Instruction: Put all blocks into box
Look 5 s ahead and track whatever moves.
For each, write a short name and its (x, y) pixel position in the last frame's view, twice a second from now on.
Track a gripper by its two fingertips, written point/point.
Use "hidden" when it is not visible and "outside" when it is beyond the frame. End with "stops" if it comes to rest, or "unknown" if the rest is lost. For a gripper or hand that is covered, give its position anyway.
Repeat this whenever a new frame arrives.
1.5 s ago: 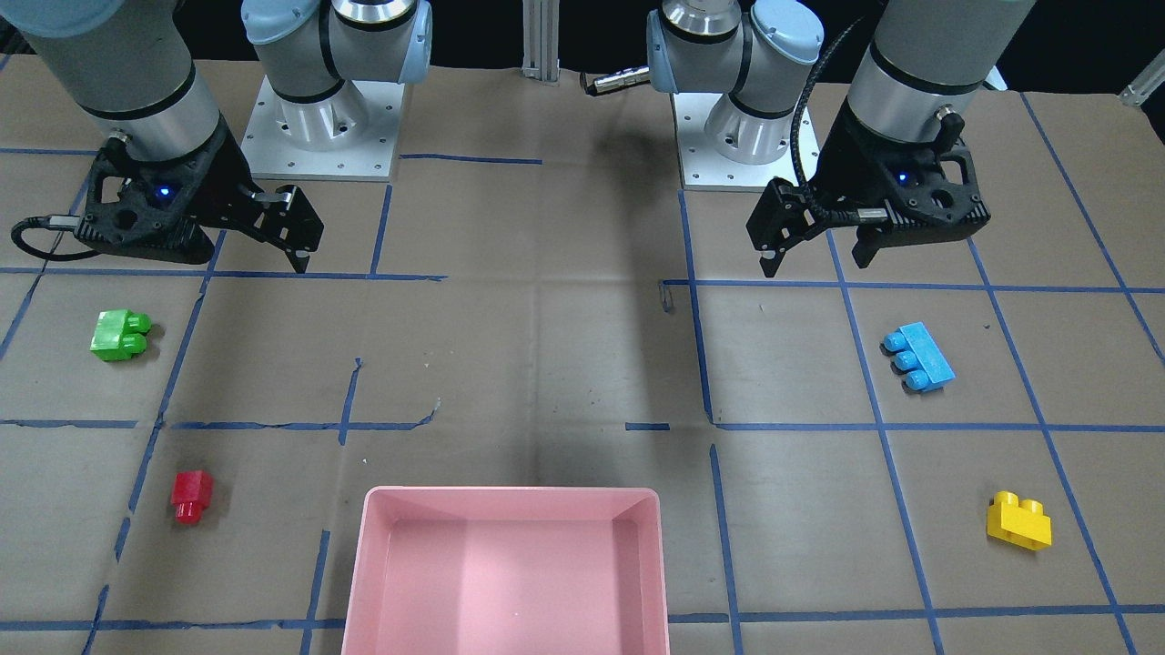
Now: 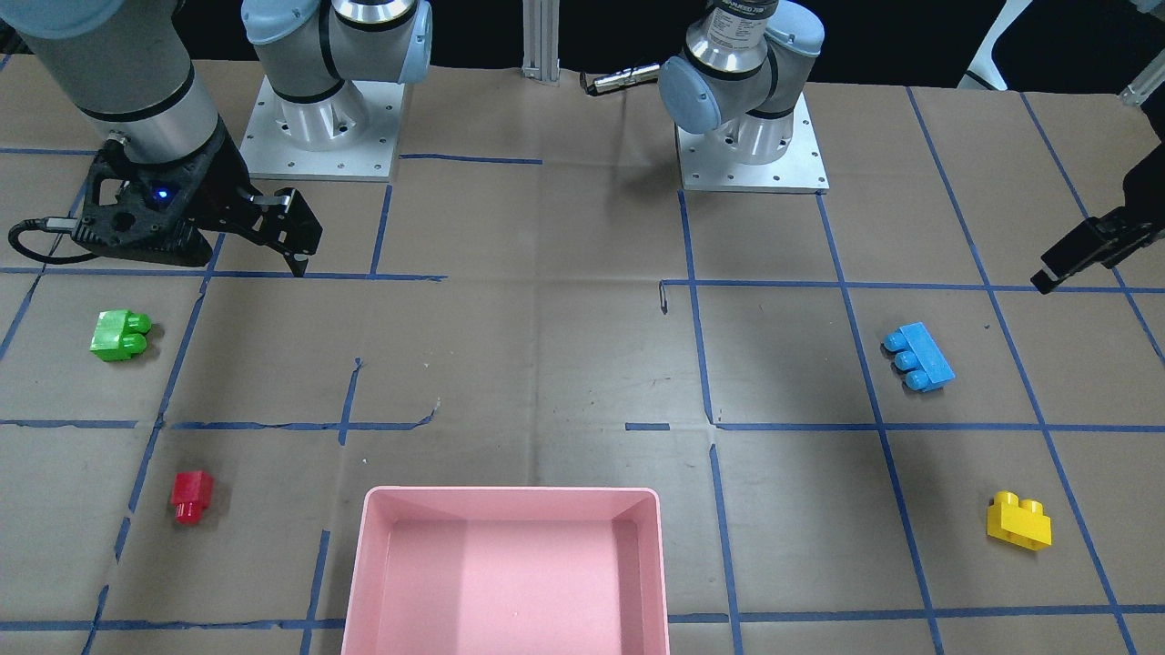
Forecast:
blue block: (917, 357) (917, 357) (917, 357) (917, 357) (917, 357) (919, 356) (921, 355) (942, 364) (967, 375) (992, 385) (807, 462)
robot's left gripper: (1093, 267)/(1033, 290) (1030, 291)/(983, 318) (980, 338)/(934, 363) (956, 361)/(910, 382) (940, 361)/(895, 379) (934, 361)/(893, 377) (934, 360)/(903, 372) (969, 351)/(935, 364) (1066, 325)/(1027, 339) (1049, 377)/(999, 384) (860, 493)/(800, 487)
robot's right gripper: (301, 271)/(212, 260) (286, 269)/(195, 262) (140, 269)/(45, 265) (112, 275)/(27, 274) (139, 307)/(61, 301) (97, 298)/(19, 291) (106, 303)/(34, 297) (135, 320)/(65, 319) (147, 333)/(80, 335) (156, 338)/(91, 341) (157, 337)/(91, 341)

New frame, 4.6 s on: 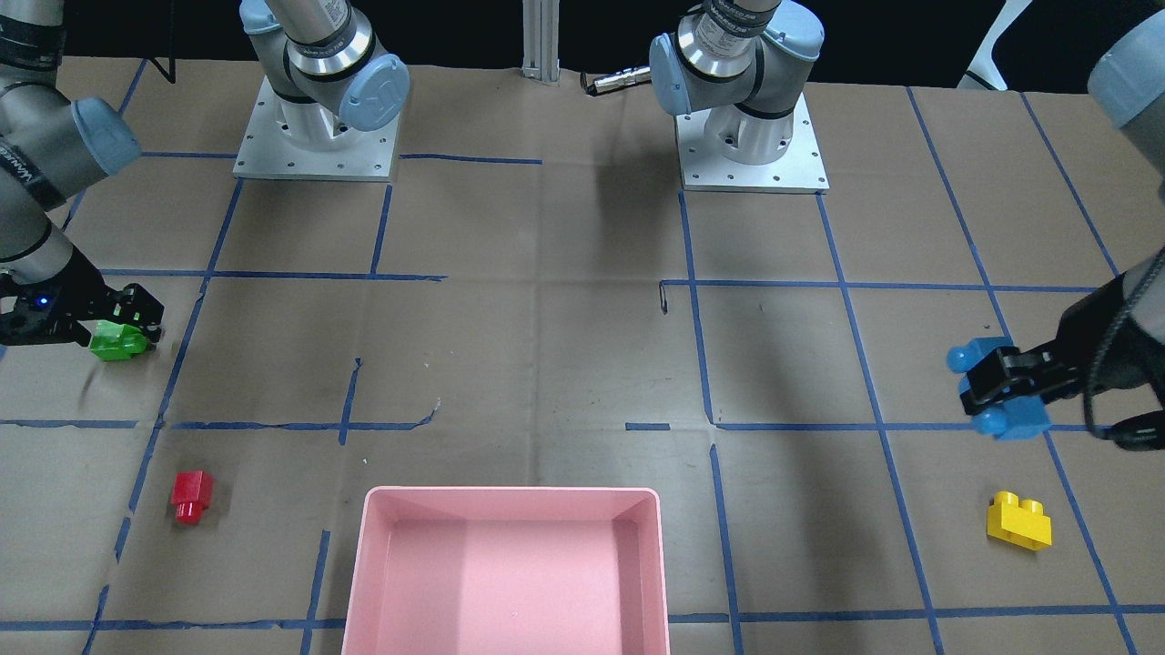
blue block: (997, 388) (756, 482) (639, 550) (592, 601) (573, 619) stops
green block: (120, 335) (120, 335) (103, 334) (75, 332) (82, 349) (113, 379) (227, 427) (385, 490) (431, 556) (472, 617) (476, 646)
robot's left gripper: (1020, 401)/(968, 404) (802, 511)/(741, 503) (624, 579)/(563, 571) (585, 621)/(523, 613) (626, 581)/(534, 570) (793, 444)/(693, 437) (941, 373)/(853, 368) (1077, 390)/(1004, 404) (1143, 407)/(1093, 449) (1150, 430)/(1138, 495) (1100, 478)/(1102, 545)
robot's right gripper: (156, 338)/(91, 341) (156, 337)/(92, 340) (149, 337)/(104, 340) (122, 336)/(75, 340) (71, 331)/(16, 338) (104, 367)/(40, 383) (277, 412)/(218, 428) (442, 481)/(387, 497) (502, 564)/(448, 582) (510, 591)/(446, 613) (492, 582)/(407, 610)

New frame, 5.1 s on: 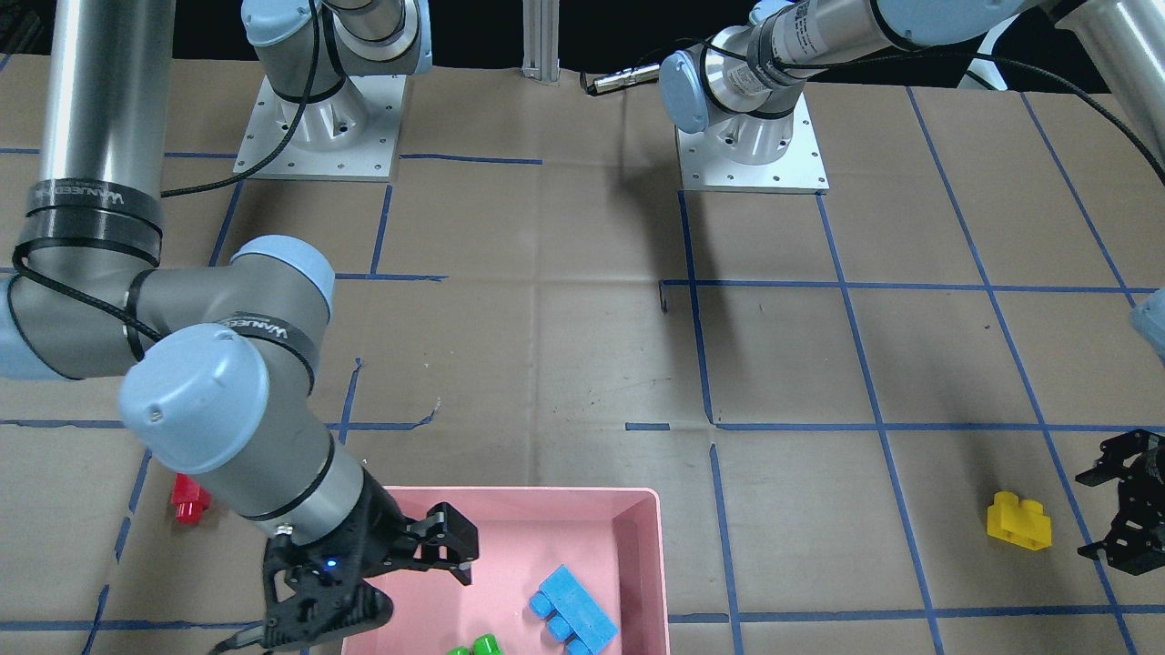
yellow block: (1019, 520) (1019, 520) (1019, 520) (1021, 515) (1005, 512) (932, 517) (859, 522) (782, 531) (689, 563) (596, 594) (543, 615)
red block: (191, 495) (191, 495) (191, 495) (191, 495) (191, 496) (188, 499) (186, 503) (192, 507) (236, 514) (280, 522) (362, 541)
robot's left gripper: (1082, 485)/(1085, 551) (1025, 493)/(1027, 555) (1007, 480)/(1007, 541) (1009, 487)/(1010, 535) (1026, 493)/(1025, 533) (1079, 476)/(1069, 517) (1008, 491)/(977, 527) (777, 511)/(729, 534) (621, 567)/(572, 589) (611, 579)/(548, 607) (703, 542)/(620, 571)
robot's right gripper: (460, 572)/(374, 597) (273, 494)/(182, 506) (231, 488)/(150, 491) (223, 467)/(153, 464) (213, 483)/(143, 479) (220, 492)/(159, 488) (216, 494)/(190, 494) (207, 502)/(177, 506) (213, 518)/(177, 527) (277, 518)/(241, 527) (392, 521)/(359, 526)

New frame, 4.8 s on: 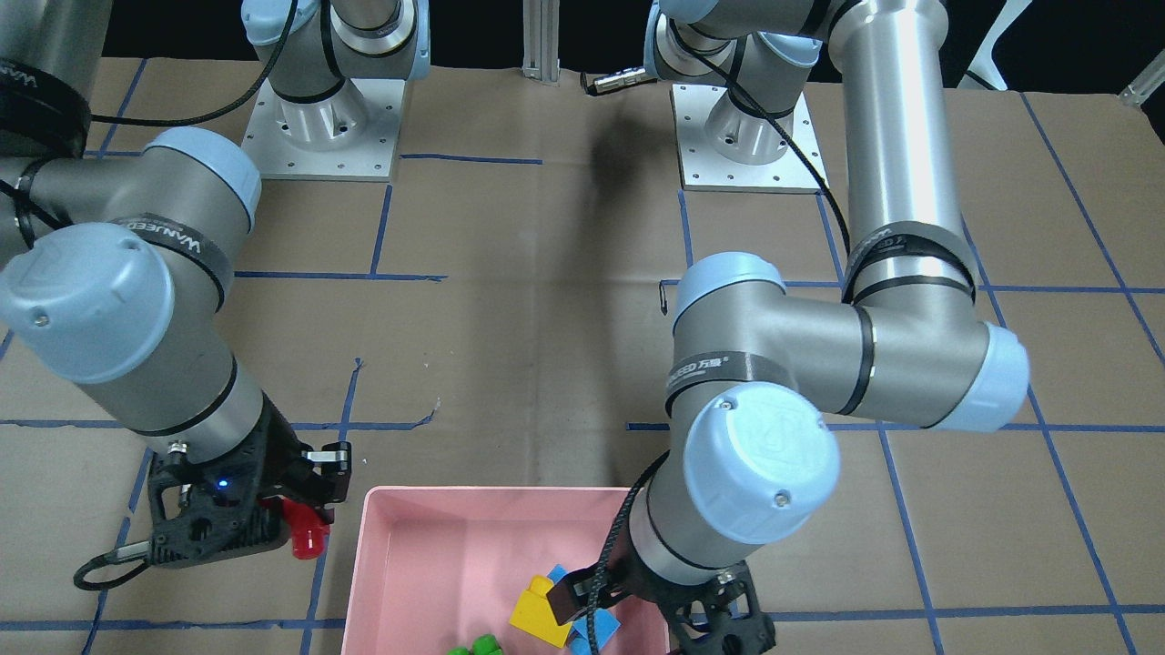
yellow block: (544, 611) (541, 619) (537, 625) (532, 630) stops
red block: (304, 526) (432, 559) (536, 576) (583, 557) (619, 542) stops
robot's left gripper: (651, 570)/(572, 605) (769, 471)/(684, 489) (854, 335)/(764, 345) (822, 289)/(730, 281) (815, 284)/(723, 272) (827, 299)/(739, 284) (850, 296)/(760, 284) stops
robot's right gripper: (330, 515)/(295, 522) (478, 545)/(447, 548) (547, 573)/(494, 577) (522, 518)/(441, 516) (475, 465)/(390, 462) (421, 327)/(328, 325) (403, 203)/(307, 207) (386, 145)/(292, 149) (372, 137)/(279, 140) stops

